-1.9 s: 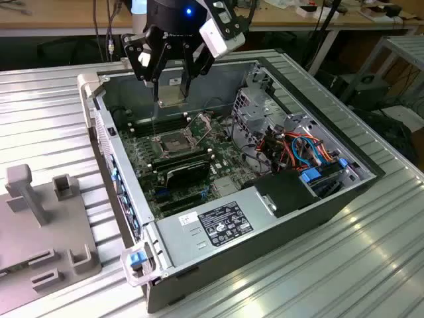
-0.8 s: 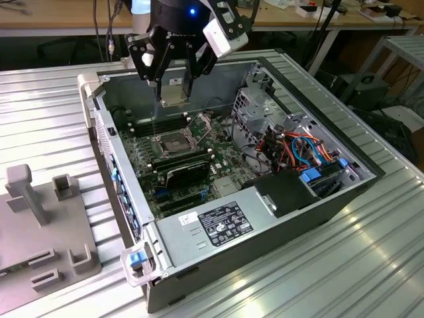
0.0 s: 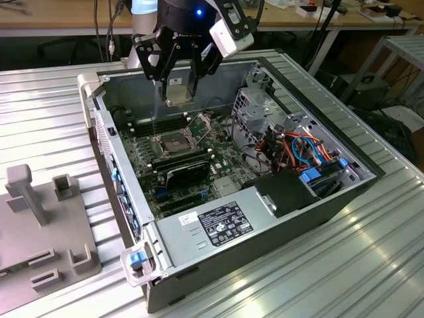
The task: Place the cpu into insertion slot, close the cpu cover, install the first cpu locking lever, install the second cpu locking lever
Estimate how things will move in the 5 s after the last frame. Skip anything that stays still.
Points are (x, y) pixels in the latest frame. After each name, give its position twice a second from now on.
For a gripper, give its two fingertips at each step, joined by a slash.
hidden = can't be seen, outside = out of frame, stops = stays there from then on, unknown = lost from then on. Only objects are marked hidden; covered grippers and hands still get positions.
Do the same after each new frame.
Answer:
square silver CPU: (178, 95) (179, 95) (179, 95) (181, 95) (182, 95) (183, 94) (184, 94) stops
gripper: (189, 95)/(164, 99) (190, 95)/(165, 99) (190, 95)/(165, 99) (191, 95)/(167, 98) (193, 95)/(168, 98) (193, 95)/(169, 98) (195, 94)/(170, 98) (196, 94)/(172, 97) stops

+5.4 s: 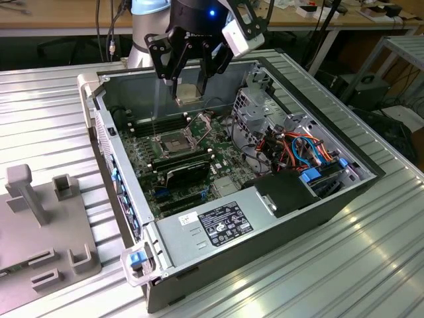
square silver CPU: (187, 94) (188, 94) (190, 94) (191, 93) (192, 93) (194, 93) stops
gripper: (198, 94)/(174, 97) (199, 94)/(175, 97) (200, 93)/(176, 97) (201, 93)/(178, 96) (202, 93)/(179, 96) (203, 93)/(180, 96) stops

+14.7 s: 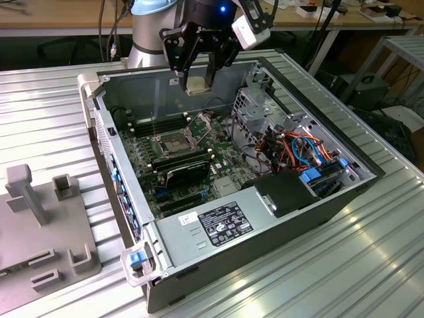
square silver CPU: (197, 86) (197, 86) (197, 85) (197, 85) (197, 85) (197, 84) (196, 84) (194, 82) (191, 81) stops
gripper: (206, 85)/(184, 88) (206, 85)/(184, 88) (206, 85)/(184, 88) (206, 85)/(183, 88) (205, 85)/(183, 87) (205, 84)/(183, 86) (205, 83)/(183, 85) (203, 81)/(181, 84) (200, 80)/(179, 82) stops

